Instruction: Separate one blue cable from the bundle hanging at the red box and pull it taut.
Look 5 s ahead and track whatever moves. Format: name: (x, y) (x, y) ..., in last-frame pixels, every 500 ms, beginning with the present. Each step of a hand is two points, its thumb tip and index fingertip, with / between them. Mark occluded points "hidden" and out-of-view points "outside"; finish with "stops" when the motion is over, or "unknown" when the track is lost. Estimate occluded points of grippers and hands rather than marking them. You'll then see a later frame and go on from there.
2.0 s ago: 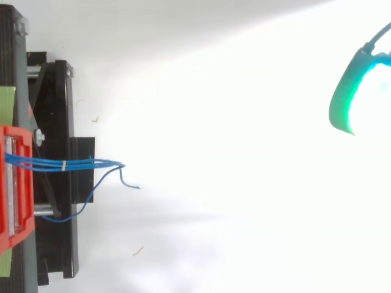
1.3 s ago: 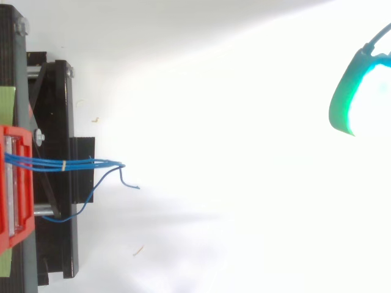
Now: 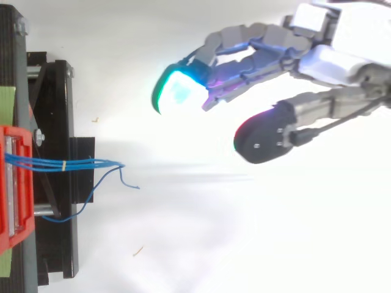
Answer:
blue cable: (78, 162) (78, 162) (78, 162) (78, 162) (79, 165) (85, 170) (89, 169) (89, 144) (87, 138) (82, 136) (82, 150)
blue cable bundle: (67, 167) (67, 167) (67, 167) (67, 167) (67, 172) (67, 175) (67, 174) (66, 153) (66, 149) (63, 147) (65, 157)
robot hand: (234, 143)/(172, 112) (203, 145)/(146, 109) (164, 145)/(121, 118) (128, 162)/(93, 148) (122, 188)/(84, 186) (123, 198)/(80, 203) (124, 202)/(76, 211) (123, 178)/(71, 186) (116, 175)/(71, 171) (104, 140)/(74, 143) (103, 152)/(75, 150)

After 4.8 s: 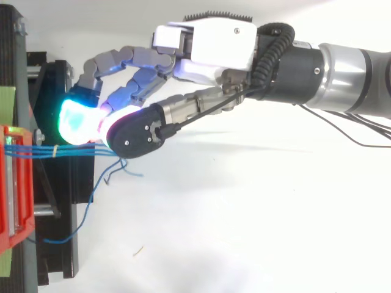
blue cable: (81, 147) (84, 154) (97, 181) (98, 185) (97, 188) (92, 190) (93, 192) (99, 194) (103, 191) stops
blue cable bundle: (66, 154) (64, 161) (66, 186) (68, 190) (70, 192) (70, 192) (71, 194) (71, 197) (73, 195) (72, 195) (71, 199)
robot hand: (103, 136)/(76, 139) (102, 176)/(72, 167) (101, 201)/(75, 197) (106, 212)/(87, 205) (103, 207)/(92, 207) (102, 211)/(93, 209) (111, 222)/(98, 210) (120, 233)/(105, 212) (114, 222)/(109, 211) (118, 229)/(111, 211) (119, 224)/(111, 211)

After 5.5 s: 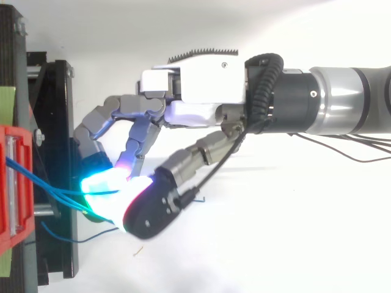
blue cable: (103, 193) (103, 194) (101, 196) (97, 199) (96, 201) (94, 203) (94, 204) (95, 205) (97, 205) (98, 205) (102, 201)
blue cable bundle: (69, 203) (69, 204) (69, 206) (67, 208) stops
robot hand: (119, 217)/(110, 211) (114, 215)/(109, 212) (107, 213)/(107, 213) (100, 210)/(103, 214) (104, 215)/(103, 215) (107, 220)/(103, 216) (109, 220)/(103, 217) (110, 220)/(104, 217) (110, 219)/(106, 216) (110, 219)/(107, 216) (111, 213)/(109, 211)

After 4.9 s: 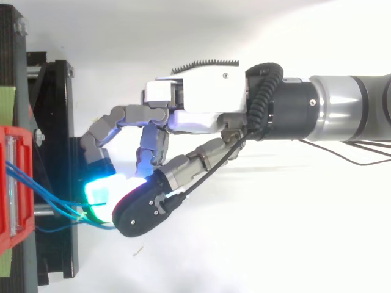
blue cable: (99, 204) (112, 188) (111, 192) (109, 197) (107, 201) (106, 206) (113, 208) (122, 209) (131, 209) stops
blue cable bundle: (66, 210) (66, 200) (66, 199) (66, 197) (66, 195) (66, 195) (66, 194) stops
robot hand: (111, 217)/(109, 214) (110, 196)/(112, 200) (114, 199)/(115, 201) (119, 203)/(118, 202) (123, 206)/(122, 203) (121, 212)/(121, 208) (138, 214)/(136, 209) (159, 216)/(155, 209) (180, 217)/(173, 209) stops

